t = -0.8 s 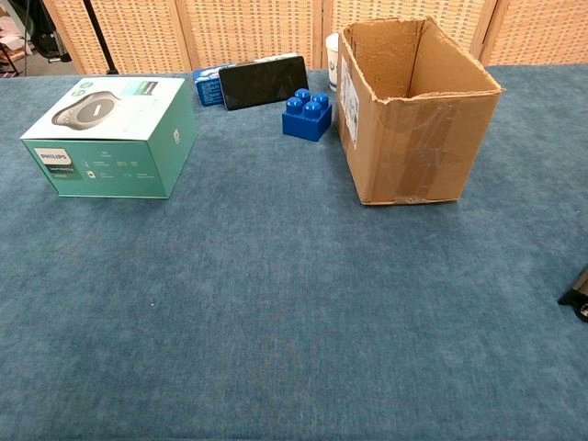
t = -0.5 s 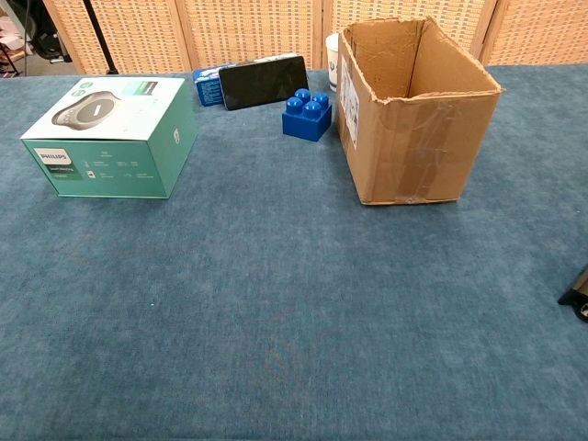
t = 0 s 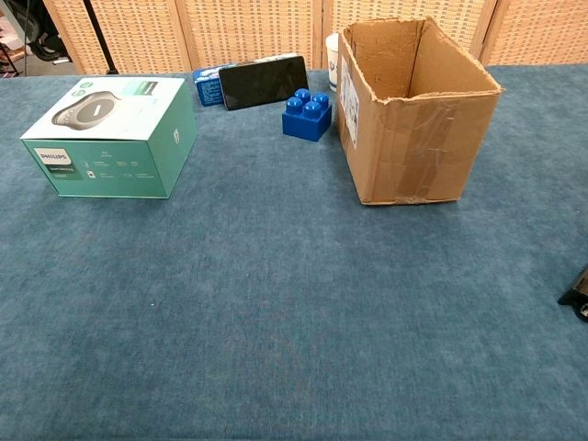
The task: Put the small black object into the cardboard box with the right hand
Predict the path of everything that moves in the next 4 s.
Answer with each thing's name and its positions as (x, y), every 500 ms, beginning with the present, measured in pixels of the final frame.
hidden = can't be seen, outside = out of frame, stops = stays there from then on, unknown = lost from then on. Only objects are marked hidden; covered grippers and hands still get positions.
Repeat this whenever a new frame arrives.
small black object: (585, 292) (585, 292) (586, 298) (586, 296) hidden hidden hidden (437, 39) hidden

